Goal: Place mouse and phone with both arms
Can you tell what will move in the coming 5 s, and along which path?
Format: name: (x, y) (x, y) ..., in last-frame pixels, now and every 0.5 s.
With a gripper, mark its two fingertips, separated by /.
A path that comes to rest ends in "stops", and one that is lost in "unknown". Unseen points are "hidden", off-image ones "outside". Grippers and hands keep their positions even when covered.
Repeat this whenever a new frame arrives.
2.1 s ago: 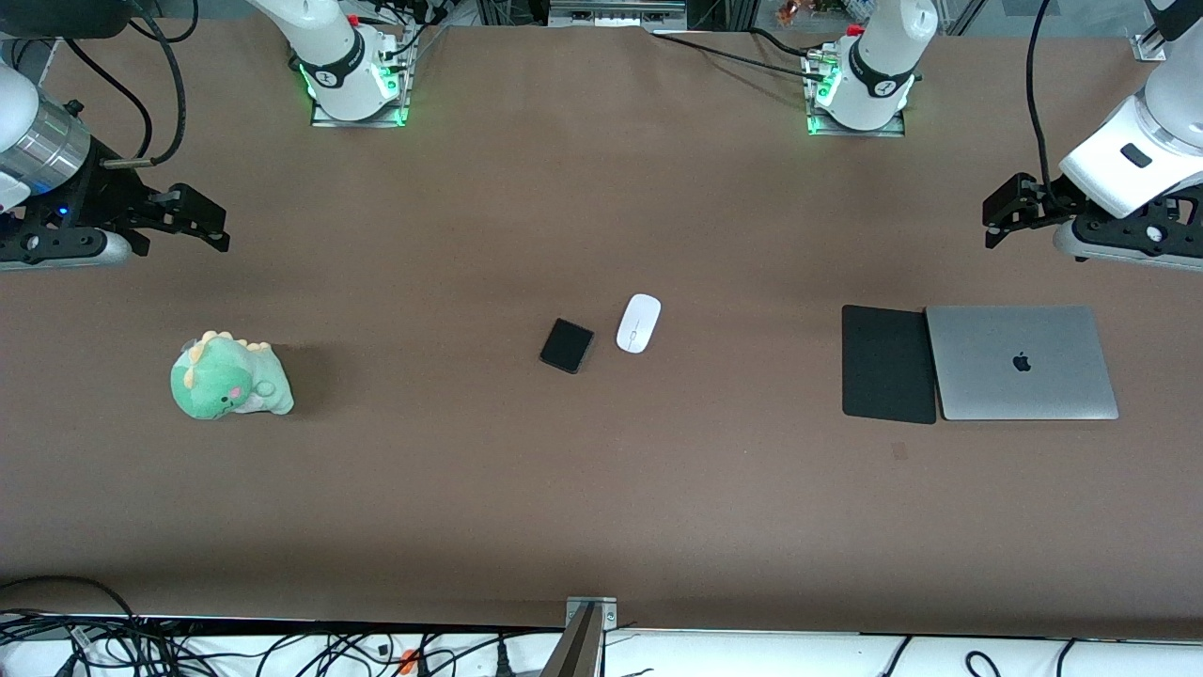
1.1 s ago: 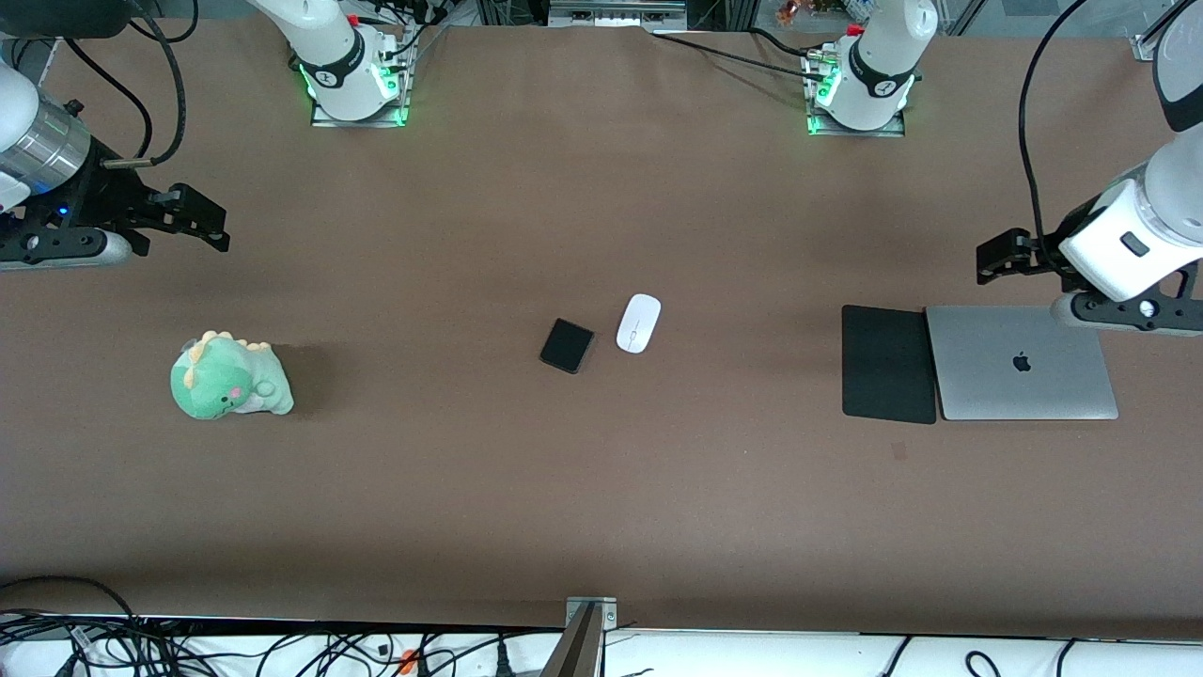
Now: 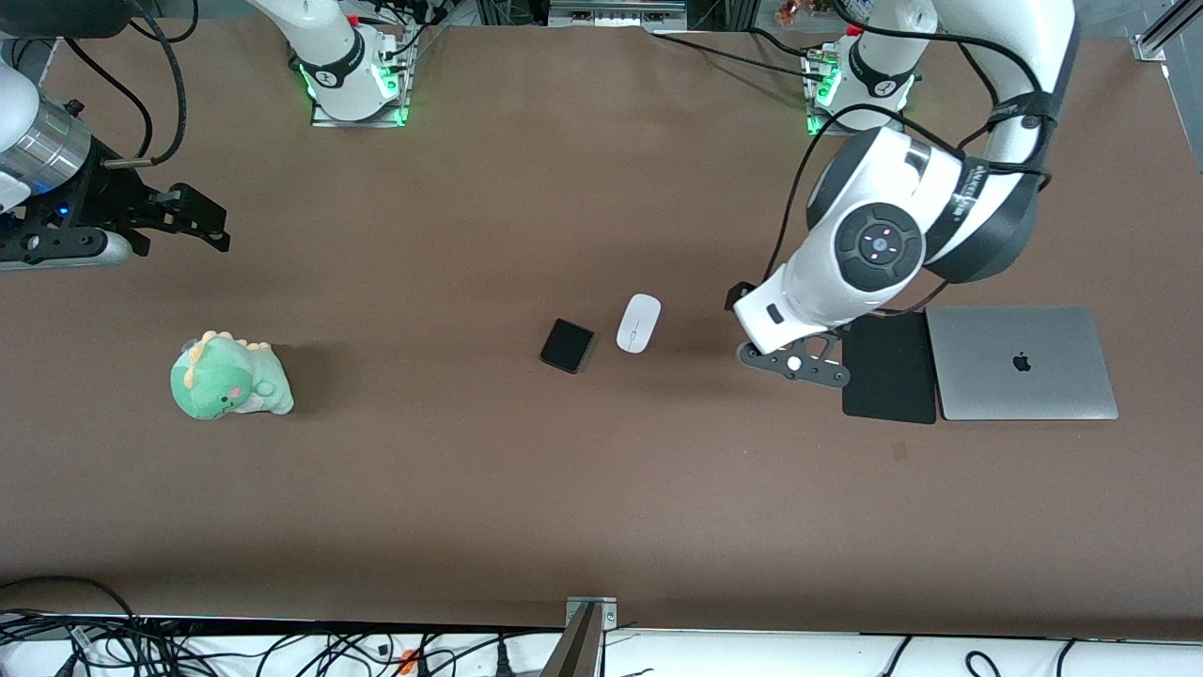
white computer mouse: (639, 323) (639, 323) (639, 323) (639, 323) (640, 324) (654, 329) (731, 338) (843, 349) (899, 360) (889, 366) (891, 367)
robot's left gripper: (743, 313)/(803, 329) (682, 322)/(737, 341) (641, 320)/(689, 339) (617, 312)/(663, 328) (618, 318)/(663, 333) (628, 327)/(656, 337) (725, 346)/(760, 352) (884, 374)/(920, 378) (880, 372)/(913, 375) (871, 373)/(922, 378) (902, 377)/(964, 382)
robot's right gripper: (151, 249)/(224, 246) (151, 249)/(224, 246) (151, 249)/(224, 246) (151, 249)/(224, 246) (151, 249)/(224, 246) (164, 259)/(237, 254) (249, 268)/(317, 257) (396, 297)/(456, 302) (523, 329)/(569, 345) (538, 345)/(580, 366) (542, 337)/(584, 358)

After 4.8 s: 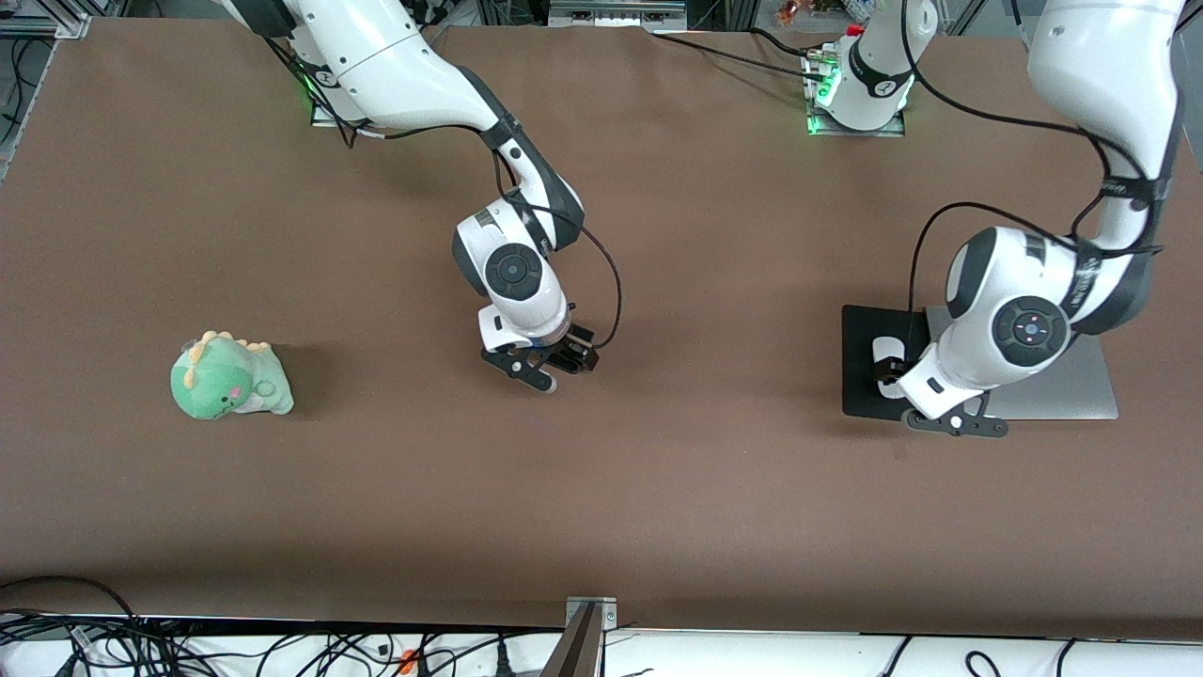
small black phone: (566, 346) (566, 346) (566, 346) (566, 346) (514, 353) (462, 360) (367, 359) (348, 369) (355, 383) stops
robot's left gripper: (889, 378)/(947, 384) (928, 375)/(995, 382) (1009, 340)/(1077, 341) (1077, 310)/(1151, 306) (1052, 269)/(1130, 272) (1045, 269)/(1122, 273) (1010, 259)/(1087, 268) stops
robot's right gripper: (539, 340)/(580, 362) (544, 331)/(586, 351) (543, 329)/(584, 350) (543, 329)/(583, 349) (541, 333)/(576, 350) (458, 346)/(499, 355) (343, 352)/(387, 354) (326, 360)/(366, 364) (334, 374)/(374, 378) (337, 379)/(382, 383) (322, 346)/(378, 349)

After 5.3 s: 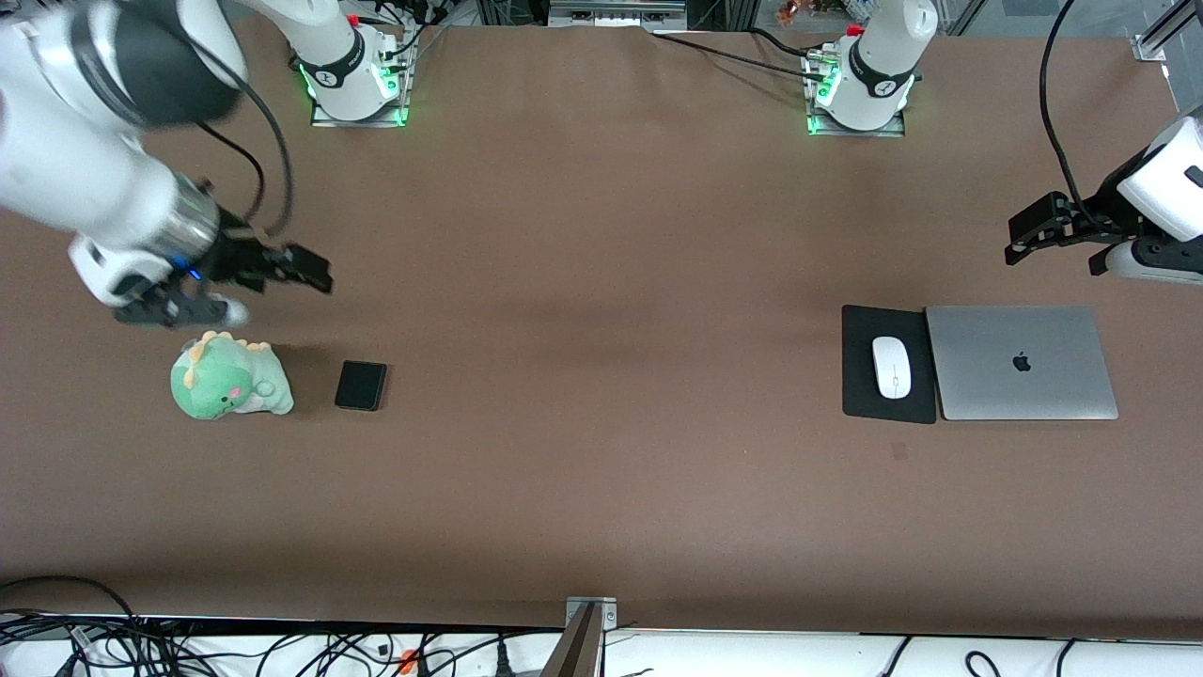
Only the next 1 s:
robot's right gripper: (261, 282)/(324, 282) (187, 224)/(256, 218) (174, 225)/(244, 219)

